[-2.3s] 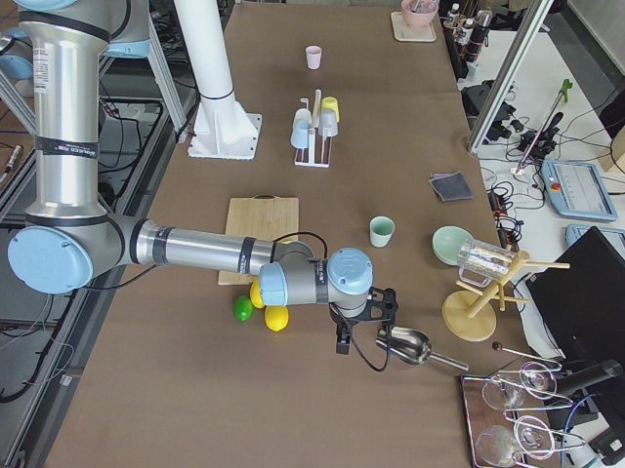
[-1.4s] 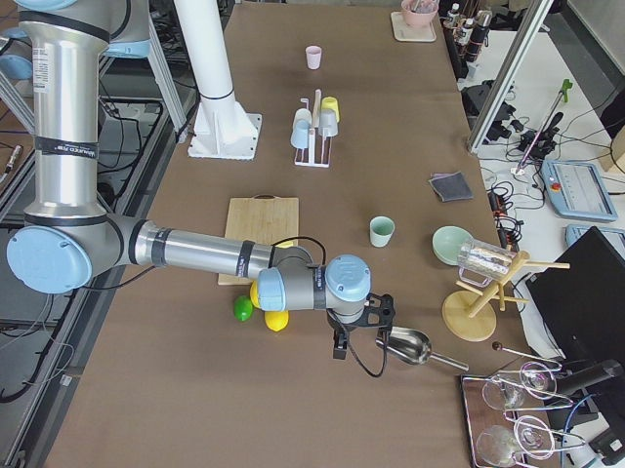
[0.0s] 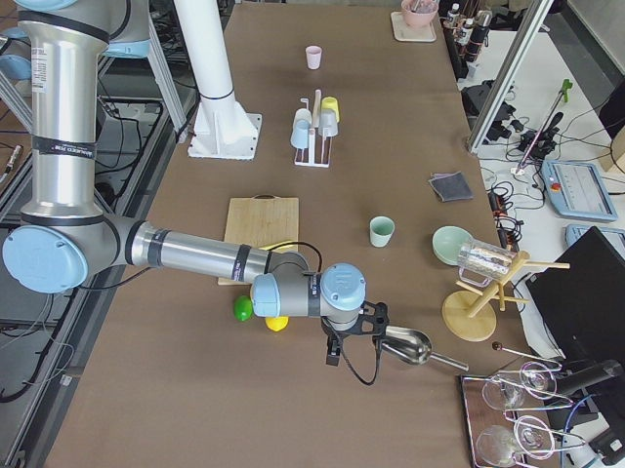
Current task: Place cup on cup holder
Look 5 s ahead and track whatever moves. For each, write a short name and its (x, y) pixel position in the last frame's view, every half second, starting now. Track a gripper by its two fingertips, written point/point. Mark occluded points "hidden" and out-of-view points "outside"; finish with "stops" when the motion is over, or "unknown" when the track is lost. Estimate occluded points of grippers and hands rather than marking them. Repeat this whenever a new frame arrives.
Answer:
robot's left gripper: outside outside outside outside outside/(351, 6) (363, 9)/(348, 20) (345, 36)/(329, 43) (331, 51)/(314, 55) (323, 58)/(305, 61) stops
robot's right gripper: (338, 321)/(333, 355) (339, 320)/(334, 355) (347, 312)/(343, 347) (364, 289)/(365, 322) (373, 256)/(380, 286) (377, 234)/(388, 260) (377, 214)/(390, 235) (374, 203)/(389, 221) (375, 197)/(392, 214) (384, 194)/(404, 210) (384, 196)/(405, 210)

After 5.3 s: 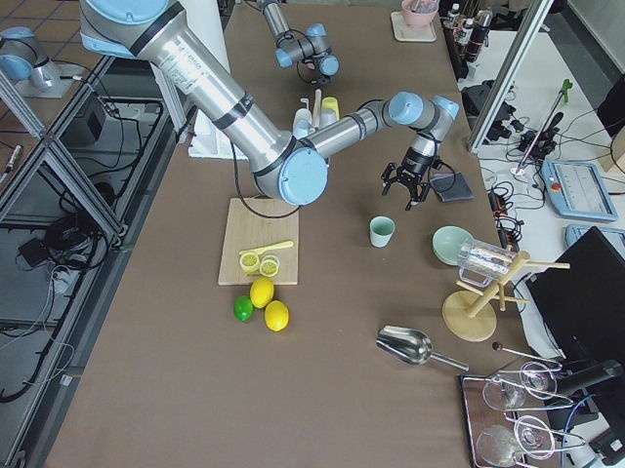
mint green cup: (382, 231) (382, 231) (382, 231) (382, 231) (382, 231) (382, 231) (382, 231) (381, 231) (381, 230) (382, 226) (382, 215)
pink cup: hidden hidden hidden hidden hidden hidden hidden hidden (381, 35) (388, 41) (388, 45)
robot's left gripper: (320, 55)/(303, 58) (319, 54)/(303, 57) (318, 53)/(302, 56) (317, 54)/(304, 56) (321, 50)/(309, 53) (341, 34)/(328, 36) (362, 24)/(348, 29) (374, 24)/(361, 32) (385, 32)/(373, 41) (398, 41)/(386, 52) (399, 46)/(387, 57)
robot's right gripper: (379, 200)/(400, 214) (376, 206)/(398, 218) (380, 213)/(404, 223) (375, 216)/(400, 226) (373, 219)/(397, 230) (370, 223)/(395, 234) (369, 226)/(392, 237) (367, 226)/(391, 238) (365, 228)/(388, 238) (368, 229)/(386, 238) (371, 216)/(390, 222)

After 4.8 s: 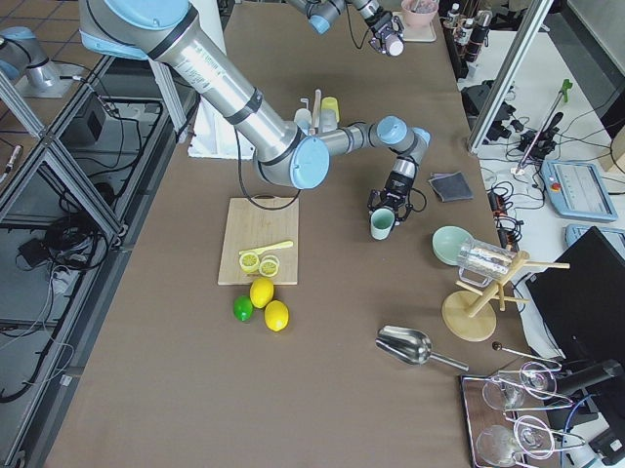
mint green cup: (382, 223) (384, 207) (387, 190) (397, 170) hidden hidden hidden hidden hidden hidden (333, 108)
pink cup: (393, 45) (376, 46) (353, 49) (312, 59) (305, 68) (298, 76) (298, 80) (300, 85) (301, 90) (301, 92) (302, 96)
robot's left gripper: (401, 45)/(388, 56) (394, 46)/(381, 57) (365, 51)/(349, 59) (324, 65)/(306, 68) (305, 76)/(287, 77) (305, 81)/(288, 84) (307, 84)/(290, 88) (309, 91)/(292, 95) (310, 95)/(293, 99) stops
robot's right gripper: (370, 224)/(388, 231) (371, 206)/(390, 213) (377, 190)/(396, 198) (390, 165)/(407, 175) (394, 146)/(410, 157) (392, 128)/(409, 139) (374, 112)/(391, 121) (359, 104)/(376, 111) (342, 110)/(360, 114) (331, 107)/(350, 110) (325, 105)/(343, 109)

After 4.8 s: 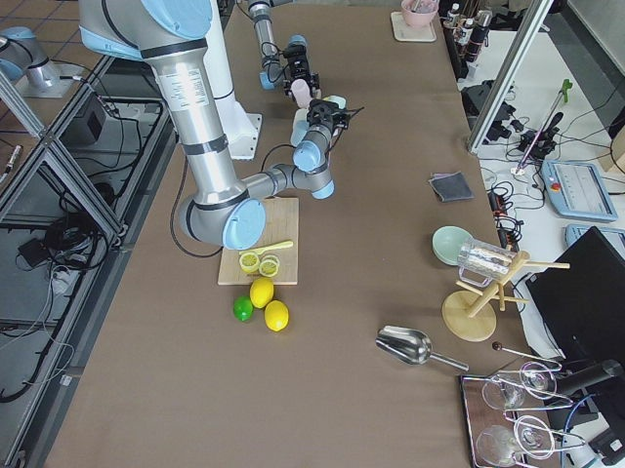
mint green cup: (333, 107) (332, 110) (331, 112) (330, 115) (329, 120) (329, 125) (329, 132) stops
pink cup: (302, 94) (302, 98) (303, 103) stops
robot's left gripper: (310, 98)/(294, 102) (311, 99)/(294, 103) (311, 100)/(295, 104) (314, 98)/(292, 103) (314, 98)/(292, 103) (316, 94)/(294, 100) (330, 86)/(308, 93) (353, 80)/(332, 88) (364, 61)/(347, 71) (361, 40)/(347, 51) (360, 19)/(351, 29)
robot's right gripper: (327, 105)/(345, 109) (324, 107)/(341, 110) (322, 109)/(340, 112) (322, 110)/(340, 114) (321, 111)/(339, 115) (317, 112)/(340, 117) (317, 119)/(341, 124) (327, 149)/(351, 156) (347, 189)/(369, 205) (372, 223)/(387, 248) (384, 268)/(390, 298)

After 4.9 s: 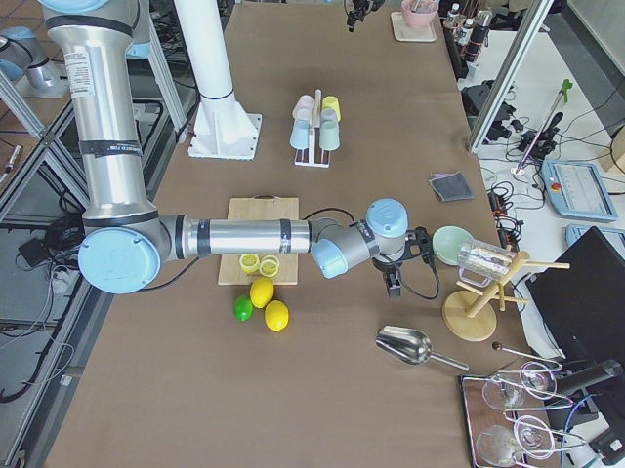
robot's left gripper: (358, 24)/(348, 34) outside/(357, 9) outside outside outside outside stops
robot's right gripper: (384, 260)/(392, 289) (374, 297)/(374, 330) (361, 319)/(356, 353) (360, 324)/(354, 359) (361, 324)/(355, 358) (362, 325)/(357, 360) (363, 318)/(357, 352) stops

